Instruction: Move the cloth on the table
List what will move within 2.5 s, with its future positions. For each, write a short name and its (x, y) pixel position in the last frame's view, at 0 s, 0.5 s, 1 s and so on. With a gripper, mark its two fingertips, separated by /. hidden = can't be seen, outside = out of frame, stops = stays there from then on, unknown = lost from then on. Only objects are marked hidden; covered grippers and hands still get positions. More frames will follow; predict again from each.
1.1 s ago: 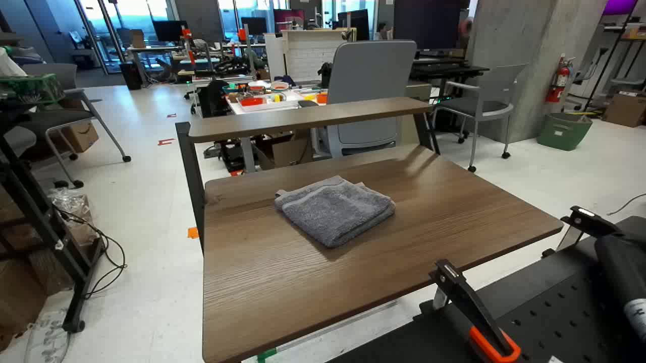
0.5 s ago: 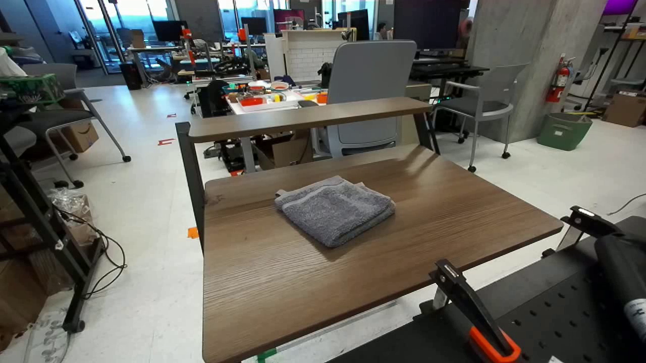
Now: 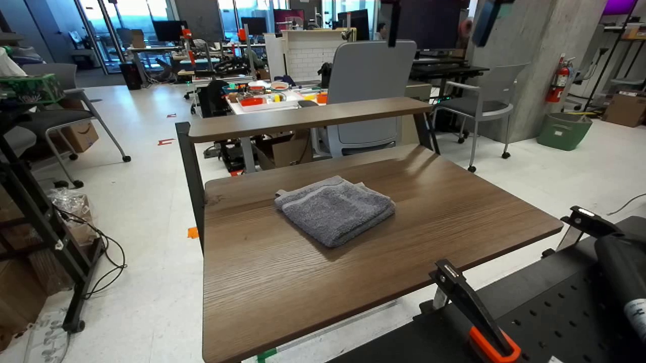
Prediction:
folded gray cloth: (335, 210) (335, 210) (335, 210) (340, 209) (356, 206) (372, 203)
gripper: (473, 43)/(394, 44) (405, 131)/(345, 126) (371, 191)/(319, 189) (365, 208)/(318, 206) (375, 215)/(331, 213) (402, 213)/(359, 210)

